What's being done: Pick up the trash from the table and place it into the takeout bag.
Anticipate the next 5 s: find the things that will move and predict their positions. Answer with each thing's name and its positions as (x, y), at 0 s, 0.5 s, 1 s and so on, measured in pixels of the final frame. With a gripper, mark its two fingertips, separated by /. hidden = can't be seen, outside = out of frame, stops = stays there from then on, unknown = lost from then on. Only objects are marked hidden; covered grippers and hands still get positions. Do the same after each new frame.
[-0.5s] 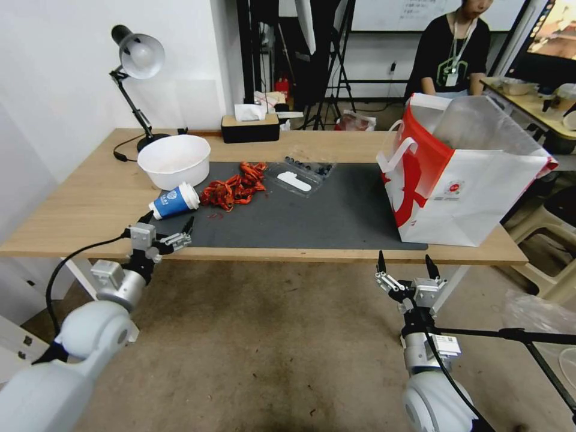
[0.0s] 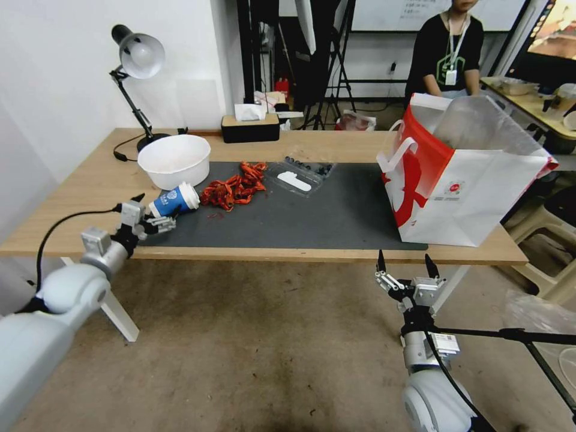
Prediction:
blue paper cup with white lid: (175, 201) (176, 200) (176, 200) (177, 199) (191, 181) (251, 142) (314, 106) (414, 73) (461, 77) (486, 95) (477, 111)
robot's left gripper: (146, 198)/(181, 208) (156, 191)/(184, 210) (166, 194)/(188, 215) (169, 197)/(182, 211) (186, 186)/(187, 188) (238, 147)/(238, 148) (301, 121)/(302, 121) (384, 87)/(384, 87) (441, 85)/(441, 85) (470, 102)/(470, 102) (466, 98)/(472, 112)

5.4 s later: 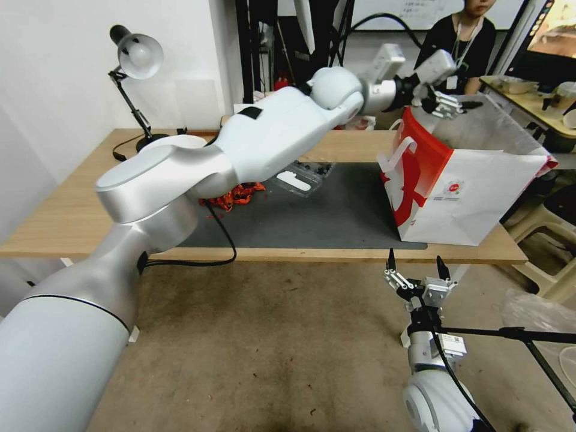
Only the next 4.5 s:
robot's left gripper: (467, 73)/(484, 104) (379, 60)/(410, 84) (313, 80)/(347, 92) (252, 106)/(285, 115) (209, 132)/(242, 139) (173, 162)/(209, 169) (165, 195)/(203, 201) (147, 220)/(187, 224) (146, 240)/(186, 242) (153, 240)/(192, 243)
robot's right gripper: (437, 257)/(392, 250) (436, 257)/(391, 250) (437, 257)/(392, 250) (432, 257)/(387, 250) (429, 256)/(384, 250) (426, 256)/(382, 250) stops

